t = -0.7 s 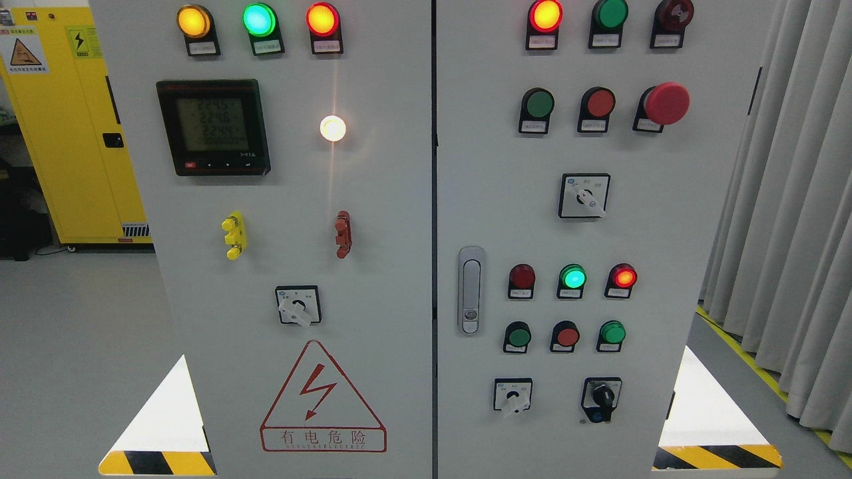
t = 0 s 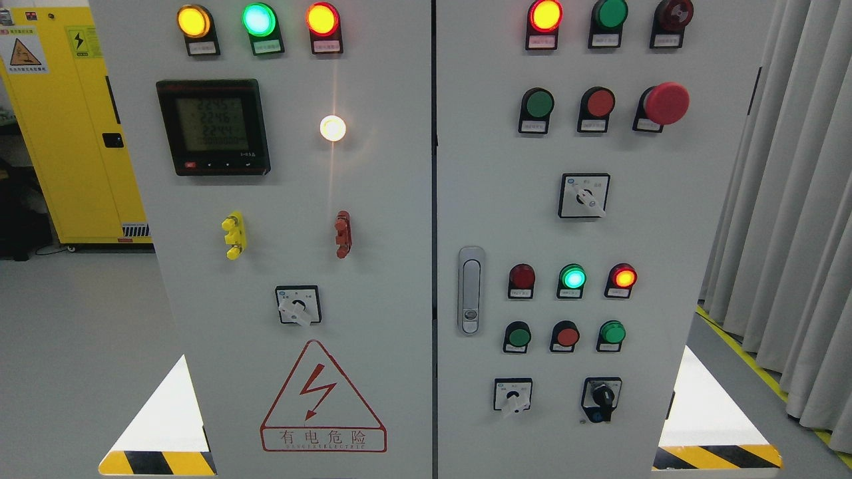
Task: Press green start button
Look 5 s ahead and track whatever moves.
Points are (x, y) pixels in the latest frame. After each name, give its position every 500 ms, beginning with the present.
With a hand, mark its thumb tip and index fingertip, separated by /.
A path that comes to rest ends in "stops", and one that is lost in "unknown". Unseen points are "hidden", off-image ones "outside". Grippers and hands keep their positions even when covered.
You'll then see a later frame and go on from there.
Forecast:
robot hand: outside outside outside outside outside outside (543, 478)/(524, 463) (537, 478)/(530, 415) (528, 464)/(523, 382) (518, 445)/(513, 355) (515, 434)/(513, 345)

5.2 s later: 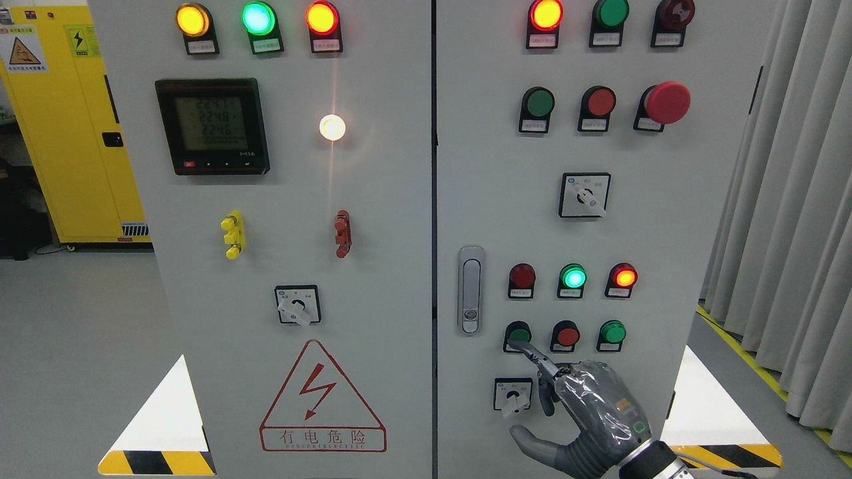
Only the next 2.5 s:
robot hand: (514, 430)/(514, 342) (515, 425)/(515, 342) (517, 420)/(516, 341) (518, 415)/(516, 341) (525, 422)/(530, 341) (528, 438)/(541, 346)

